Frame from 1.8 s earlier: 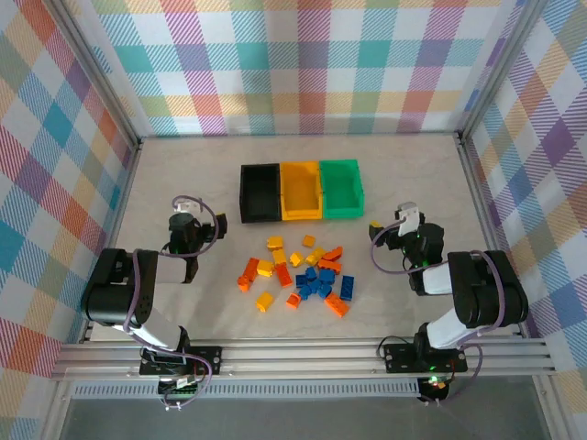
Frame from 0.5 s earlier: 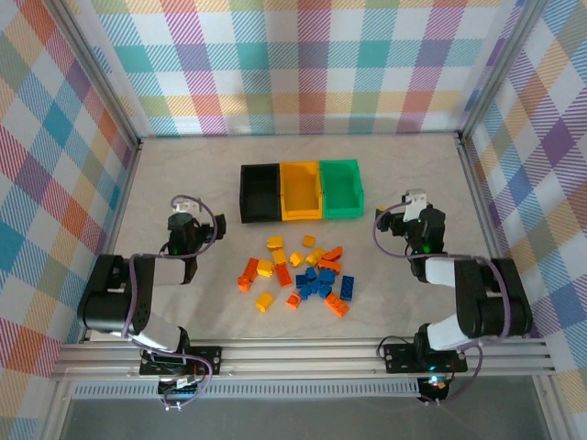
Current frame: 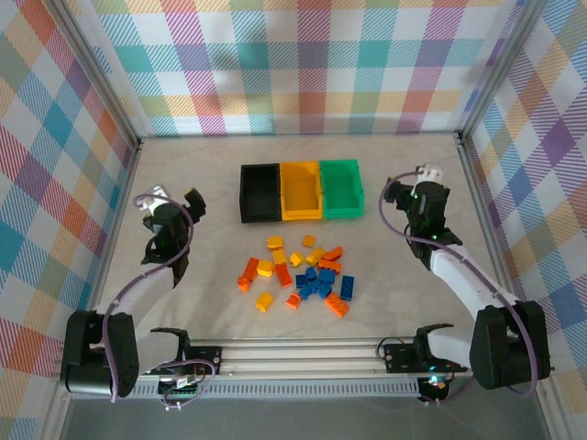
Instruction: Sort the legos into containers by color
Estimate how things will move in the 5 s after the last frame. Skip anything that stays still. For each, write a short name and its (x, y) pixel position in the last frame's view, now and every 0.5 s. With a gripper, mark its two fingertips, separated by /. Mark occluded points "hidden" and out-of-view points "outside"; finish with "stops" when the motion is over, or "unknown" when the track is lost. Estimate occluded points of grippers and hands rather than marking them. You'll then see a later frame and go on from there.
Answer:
yellow lego brick: (264, 301) (264, 301) (264, 301) hidden hidden hidden hidden hidden hidden (344, 184) (344, 184)
robot's left gripper: (159, 209)/(188, 192) (148, 225)/(156, 195) (200, 211)/(219, 188) (199, 243)/(221, 221) (199, 247)/(221, 225) (200, 247)/(222, 225) (203, 247)/(225, 225) (208, 247)/(230, 226) (222, 263)/(247, 250) (228, 287)/(254, 283) (233, 286)/(251, 284)
robot's right gripper: (396, 180)/(431, 185) (417, 191)/(437, 213) (302, 232)/(328, 231) (261, 306)/(283, 287) (257, 308)/(273, 290) (260, 306)/(270, 294) (282, 252)/(294, 246) (332, 181)/(345, 182) (327, 175)/(350, 179) (334, 200)/(359, 204) (336, 199)/(361, 203)

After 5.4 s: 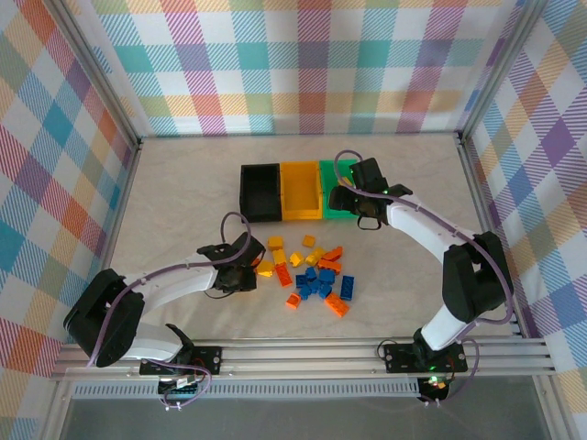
long blue lego brick: (347, 288) (347, 288) (347, 288) (347, 288) (347, 288) (347, 288) (355, 286) hidden (303, 192) stops
robot's left gripper: (238, 282)/(247, 282) (248, 227)/(257, 225) (247, 192)/(256, 190) (245, 189)/(265, 183) (244, 231)/(271, 221) (232, 256)/(261, 244) (232, 257)/(261, 245) (230, 258)/(259, 247) (227, 264)/(256, 252) (231, 270)/(257, 262) (234, 282)/(260, 279)
robot's right gripper: (336, 200)/(361, 204) (336, 201)/(361, 205) (338, 207)/(362, 212) (335, 231)/(359, 235) (328, 251)/(350, 254) (337, 280)/(360, 281) (349, 285)/(360, 285) (316, 208)/(326, 208) (296, 182)/(310, 181) (303, 189)/(326, 188) (315, 207)/(338, 207)

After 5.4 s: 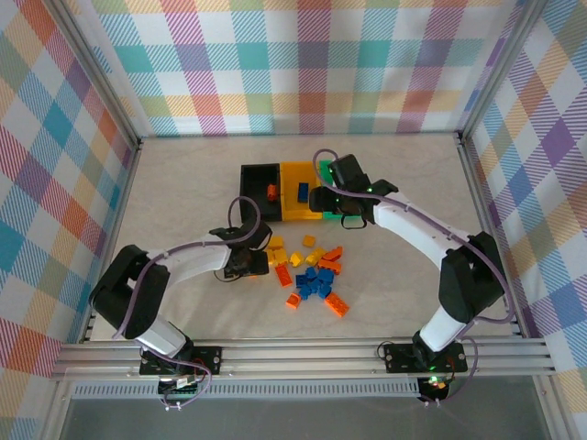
long orange lego brick: (251, 267) (248, 258) (254, 216) (259, 195) (258, 201) stops
long orange lego brick: (337, 304) (337, 304) (337, 304) (337, 304) (337, 304) (337, 304) (337, 305) (340, 303) hidden hidden (254, 187)
robot's left gripper: (237, 270)/(259, 267) (243, 267)/(252, 266) (250, 199)/(259, 196) (247, 193)/(264, 189) (247, 211)/(277, 201) (232, 257)/(261, 245) (221, 257)/(249, 243) (220, 261)/(247, 246) (217, 265)/(245, 249) (219, 267)/(247, 253) (224, 266)/(251, 254)
robot's right gripper: (315, 202)/(338, 202) (316, 203)/(339, 204) (320, 208)/(343, 209) (323, 217)/(347, 218) (327, 240)/(351, 241) (328, 291)/(352, 286) (327, 311)/(349, 303) (338, 308)/(348, 303) (284, 236)/(293, 233) (249, 182)/(264, 179) (258, 182)/(277, 178)

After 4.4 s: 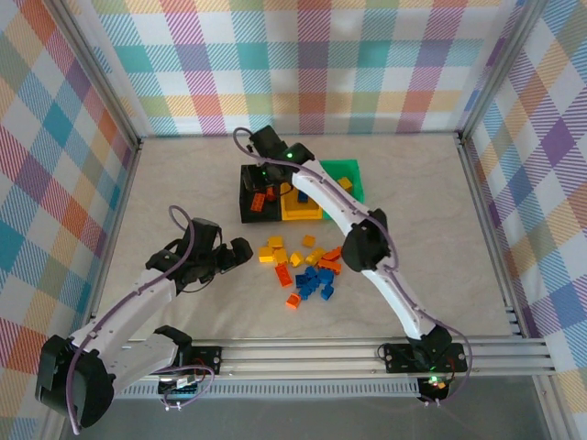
yellow lego brick: (266, 254) (266, 254) (266, 254) (266, 254) hidden hidden (260, 256) (246, 260) (246, 260) hidden hidden
yellow lego brick: (281, 257) (281, 257) (281, 257) (281, 257) (278, 258) (274, 261) (274, 259) (261, 257) (262, 257) (264, 253) (269, 249)
robot's left gripper: (218, 266)/(246, 251) (224, 267)/(251, 254) (225, 265)/(253, 253) (246, 253)/(274, 248) (256, 251)/(275, 250) (243, 256)/(268, 255) (248, 252)/(269, 251) (229, 255)/(252, 252) (234, 259)/(255, 256) (233, 266)/(253, 263) (245, 251)/(258, 250)
robot's right gripper: (250, 183)/(261, 180) (255, 184)/(275, 180) (273, 203)/(298, 194) (318, 263)/(344, 256) (319, 255)/(345, 249) (318, 255)/(344, 250) (320, 256)/(345, 251) (319, 257)/(345, 252) (319, 257)/(345, 252) (320, 256)/(346, 251) (326, 257)/(352, 253)

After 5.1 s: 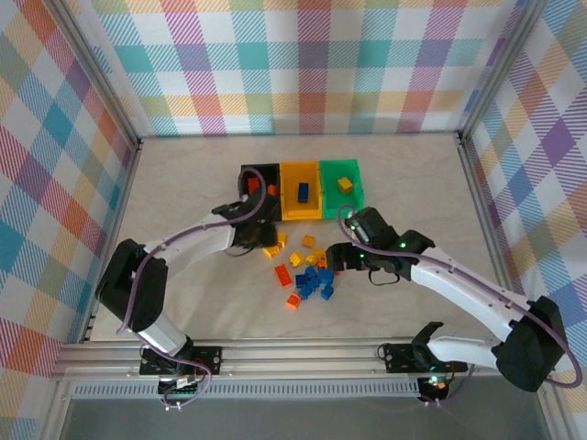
small blue lego brick: (327, 291) (327, 291) (327, 291) (327, 291) (327, 291) hidden hidden hidden hidden (293, 203) (297, 203)
robot's left gripper: (257, 240)/(271, 239) (323, 185)/(336, 184) (325, 185)/(345, 185) (309, 193)/(332, 198) (310, 196)/(338, 208) (254, 227)/(291, 236) (231, 250)/(265, 248) (219, 254)/(253, 248) (213, 257)/(246, 249) stops
robot's right gripper: (332, 258)/(358, 255) (342, 261)/(368, 260) (342, 263)/(369, 262) (337, 266)/(363, 264) (331, 273)/(354, 269) (322, 288)/(344, 281) (321, 294)/(336, 288) (322, 284)/(332, 280) (295, 207)/(305, 205) (289, 190)/(308, 188) (310, 183)/(329, 183)

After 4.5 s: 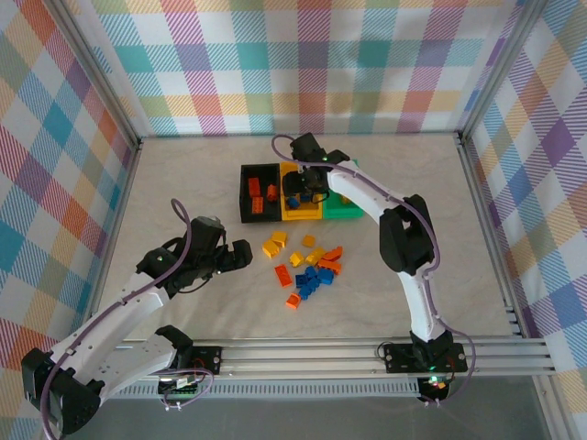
small orange lego brick: (271, 192) (272, 192) (272, 192) (272, 193) (272, 204) (271, 213) (267, 209) stops
long blue lego brick: (304, 192) (304, 192) (304, 192) (305, 194) (306, 204) (305, 212) (301, 208) stops
long orange lego brick: (257, 204) (257, 204) (258, 204) (257, 205) (257, 216) (257, 226) (252, 222) stops
long orange lego brick: (254, 187) (254, 187) (254, 187) (256, 187) (255, 198) (253, 207) (249, 203) stops
yellow lego brick: (346, 194) (346, 195) (347, 195) (347, 198) (348, 208) (348, 216) (344, 211) stops
yellow lego brick: (279, 239) (279, 239) (279, 239) (279, 239) (280, 245) (282, 251) stops
small blue lego brick: (293, 203) (297, 203) (302, 204) (302, 207) (303, 217) (303, 226) (299, 222) stops
black bin: (260, 192) (260, 192) (260, 192) (260, 193) (260, 204) (259, 214) (255, 210) stops
yellow bin: (301, 191) (301, 191) (302, 191) (302, 193) (302, 203) (302, 212) (297, 207) stops
green bin: (341, 189) (342, 189) (343, 189) (343, 193) (344, 203) (344, 210) (338, 205) stops
robot's left gripper: (211, 259)/(244, 251) (213, 260)/(245, 251) (213, 260)/(245, 251) (213, 259)/(245, 251) (213, 263)/(244, 254) (213, 263)/(244, 254) (214, 264)/(245, 255) (215, 264)/(246, 255) (219, 264)/(249, 255) (223, 266)/(253, 257) (226, 266)/(255, 257)
robot's right gripper: (289, 190)/(308, 188) (311, 183)/(329, 182) (316, 187)/(327, 187) (318, 191)/(324, 191) (320, 209)/(326, 208) (320, 211)/(326, 211) (314, 205)/(321, 205) (308, 208)/(330, 207) (310, 286)/(335, 279) (300, 282)/(326, 280) (323, 292)/(341, 290)

